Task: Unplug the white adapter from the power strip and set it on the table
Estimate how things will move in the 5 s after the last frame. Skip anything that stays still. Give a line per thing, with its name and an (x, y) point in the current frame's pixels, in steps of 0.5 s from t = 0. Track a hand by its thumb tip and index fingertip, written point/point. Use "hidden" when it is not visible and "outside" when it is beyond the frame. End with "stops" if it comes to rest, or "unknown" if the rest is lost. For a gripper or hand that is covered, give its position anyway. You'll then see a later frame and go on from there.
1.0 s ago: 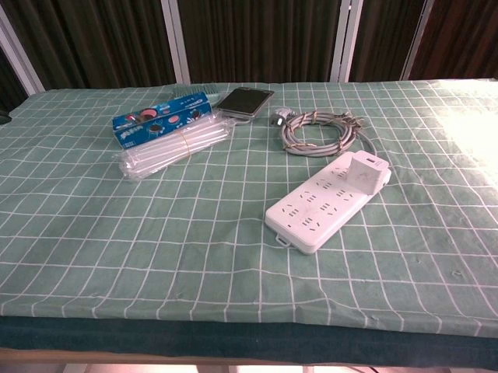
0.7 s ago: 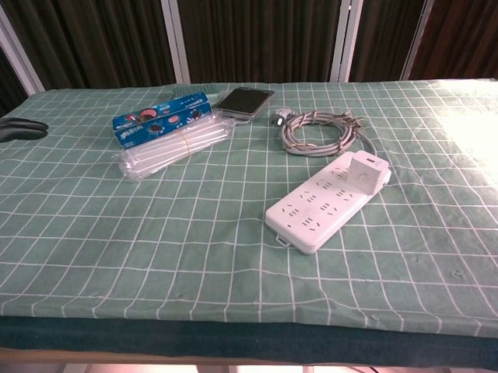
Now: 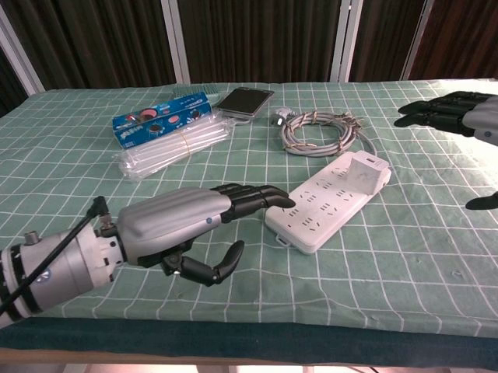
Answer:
white adapter: (367, 172) (367, 172) (370, 173) (373, 174) (372, 175) (371, 175) (370, 175) (371, 175) (373, 173) (383, 163) (428, 161)
white power strip: (328, 202) (328, 202) (331, 204) (334, 206) (333, 207) (332, 207) (332, 208) (333, 209) (335, 209) (335, 210) (328, 208)
left robot hand: (241, 242)/(295, 204) (282, 238)/(323, 210) (289, 249)/(329, 222) (291, 255)/(332, 227) (289, 256)/(331, 228) (288, 258)/(331, 229) (286, 259)/(330, 229) (286, 262)/(331, 230) (286, 265)/(333, 231) (285, 264)/(332, 233) (274, 247)/(319, 220)
right robot hand: (466, 206)/(394, 124) (433, 208)/(366, 136) (421, 214)/(356, 145) (398, 208)/(332, 148) (381, 200)/(330, 161) (376, 200)/(336, 170) (373, 199)/(346, 181) (374, 199)/(348, 181) (373, 197)/(352, 180) (376, 190)/(368, 176) (420, 188)/(412, 174)

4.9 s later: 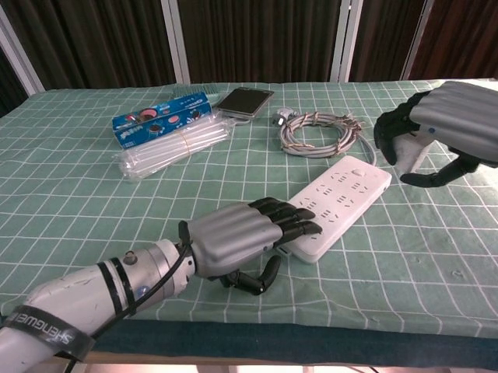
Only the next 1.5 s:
white adapter: (412, 152) (495, 201) (459, 210) (459, 210)
left robot hand: (277, 256)/(322, 230) (261, 209)/(305, 180) (223, 177)/(267, 140) (0, 148)/(43, 104)
right robot hand: (401, 178)/(393, 163) (496, 227)/(486, 218) (496, 200)/(472, 133) outside

